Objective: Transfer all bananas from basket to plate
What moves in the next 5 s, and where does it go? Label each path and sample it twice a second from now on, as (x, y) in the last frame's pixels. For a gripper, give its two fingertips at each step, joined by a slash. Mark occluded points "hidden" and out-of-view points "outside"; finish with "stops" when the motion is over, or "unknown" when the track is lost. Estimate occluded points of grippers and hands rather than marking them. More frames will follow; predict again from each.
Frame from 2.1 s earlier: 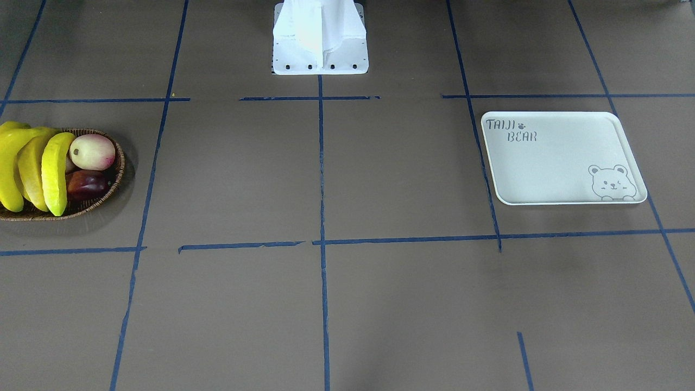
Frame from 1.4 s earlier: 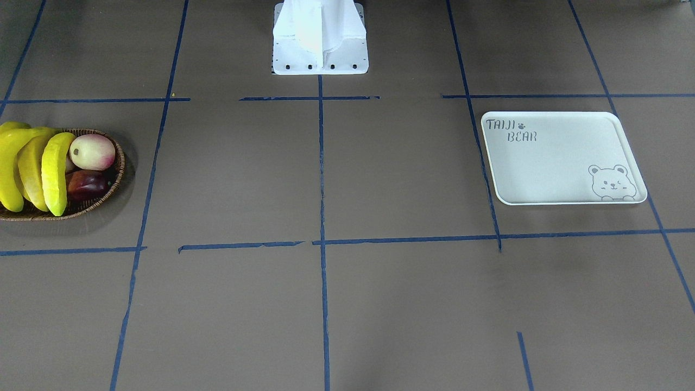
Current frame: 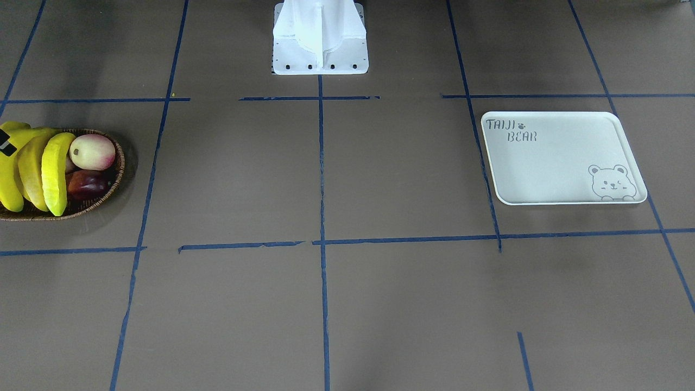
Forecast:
large yellow banana: (11, 167) (11, 167) (11, 168) (9, 171) (8, 174) (25, 179) (42, 184) (71, 186) (126, 185) (180, 184) (234, 174)
robot's left gripper: outside outside outside outside outside outside outside (688, 164)/(651, 159) (596, 158)/(567, 152) (505, 143)/(480, 149) (424, 140)/(399, 151)
robot's right gripper: (12, 153)/outside (16, 145)/outside (27, 147)/(5, 139) (29, 151)/(15, 146) (20, 147)/(4, 144) (11, 147)/outside (31, 147)/(13, 152) (92, 153)/(75, 160) (147, 156)/(131, 165) (187, 151)/(172, 161) (235, 139)/(221, 150)

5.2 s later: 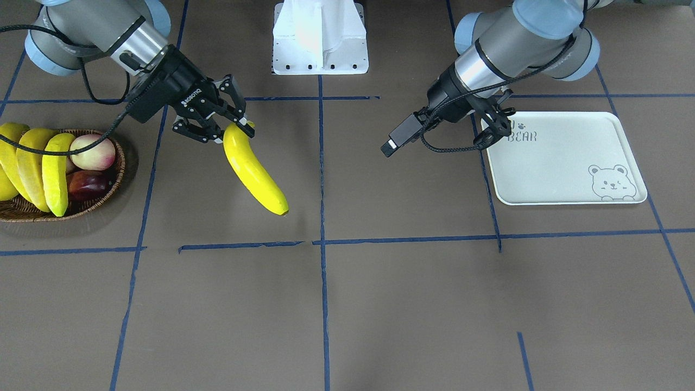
large yellow banana: (252, 171) (278, 165) (305, 160) (326, 155) (326, 154) (328, 154) (334, 156) (343, 158) (420, 162) (497, 167) (567, 168)
robot's left gripper: (408, 140)/(385, 153) (367, 147)/(347, 163) (346, 154)/(328, 171) (341, 158)/(324, 177) (333, 160)/(320, 173) (327, 164)/(320, 170) (329, 164)/(322, 171) (344, 171)/(337, 178) (411, 191)/(405, 198) (497, 190)/(490, 196) (572, 177)/(564, 182)
robot's right gripper: (253, 137)/(238, 148) (298, 131)/(284, 142) (320, 126)/(306, 137) (325, 122)/(312, 133) (326, 120)/(312, 132) (326, 119)/(312, 130) (329, 109)/(302, 131) (312, 108)/(277, 132) (250, 130)/(212, 147) (177, 156)/(136, 168) (133, 165)/(88, 177)

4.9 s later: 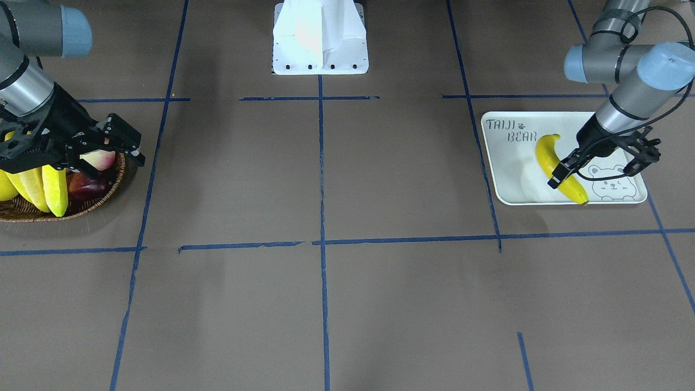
large yellow banana: (557, 171) (600, 158) (617, 157) stops
robot's left gripper: (557, 181)/(550, 186) (606, 164)/(597, 169) (626, 164)/(616, 170) (646, 156)/(624, 168) (644, 156)/(621, 162) stops
robot's right gripper: (142, 163)/(99, 176) (110, 164)/(62, 176) (104, 157)/(55, 169) (87, 148)/(38, 162) (48, 133)/outside (28, 123)/outside (23, 128)/outside (22, 132)/outside (23, 138)/outside (21, 143)/(1, 149) (20, 144)/(4, 149)

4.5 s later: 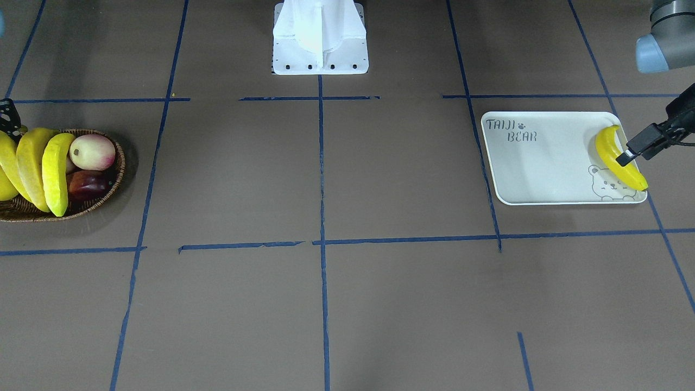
dark-tipped yellow banana: (11, 165) (8, 171) (6, 180) (2, 194) (79, 194) (161, 193) (225, 183) (282, 169) (308, 160) (324, 153) (340, 146)
robot's left gripper: (643, 158)/(619, 164) (642, 157)/(619, 163) (642, 156)/(618, 162) (640, 157)/(617, 161) (627, 164)/(603, 163) (560, 165)/(538, 164) (483, 149)/(464, 154) (413, 146)/(395, 159) (366, 150)/(348, 165) (352, 148)/(332, 162) (350, 149)/(330, 163)
robot's right gripper: (21, 143)/(1, 149) (20, 144)/(4, 149) outside outside (74, 163)/(58, 171) (165, 169)/(151, 179) (241, 155)/(229, 164) (289, 141)/(277, 151) (323, 132)/(310, 141) (333, 125)/(320, 135) (341, 120)/(329, 129)

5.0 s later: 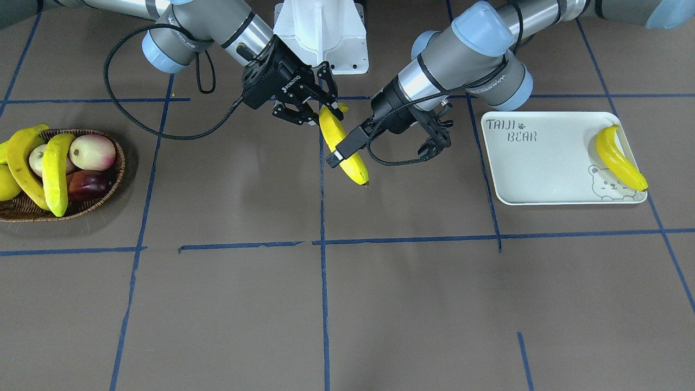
dark-tipped yellow banana: (341, 146) (343, 143) (344, 141) (374, 143) (432, 150) (490, 157) (539, 162) (572, 164) (606, 166) stops
robot's left gripper: (350, 149)/(330, 163) (350, 150)/(330, 164) (344, 159)/(337, 165) (347, 162)/(340, 168) (379, 173)/(373, 179) (469, 183)/(463, 188) (559, 175)/(552, 179) (612, 172)/(604, 177) (625, 174)/(612, 183) (627, 163)/(607, 177) (618, 165)/(597, 174)
robot's right gripper: (342, 119)/(329, 129) (345, 114)/(333, 124) (344, 115)/(331, 125) (344, 106)/(315, 125) (318, 109)/(280, 130) (265, 137)/(223, 152) (208, 160)/(164, 171) (176, 154)/(127, 166) (174, 150)/(125, 163) (162, 151)/(113, 165) (99, 133)/(49, 147)

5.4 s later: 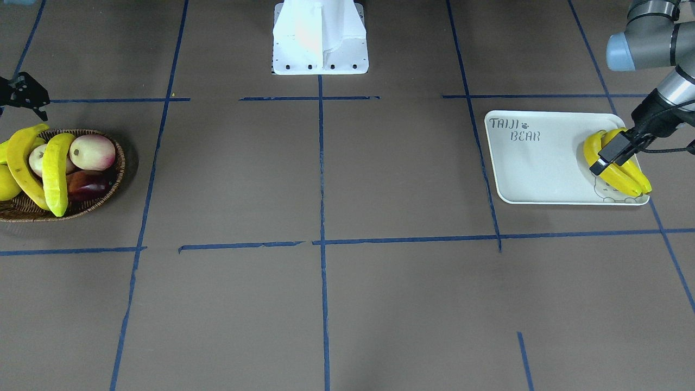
curved golden banana: (23, 166) (23, 166) (23, 166) (23, 166) (23, 167) (21, 169) (20, 171) (23, 173) (29, 176) (73, 181) (121, 186)
robot's left gripper: (615, 164)/(593, 173) (614, 164)/(592, 172) (613, 163)/(591, 171) (613, 163)/(592, 171) (613, 161)/(592, 169) (613, 161)/(591, 169) (612, 161)/(591, 169) (612, 161)/(591, 169) (612, 161)/(590, 169) (609, 161)/(587, 169) (569, 162)/(550, 171)
robot's right gripper: (42, 118)/outside (25, 131)/outside (23, 138)/outside (25, 143)/outside (35, 145)/outside (34, 150)/outside (28, 152)/outside (26, 151)/(3, 149) (25, 147)/(1, 146) (7, 159)/outside (86, 162)/(62, 162)

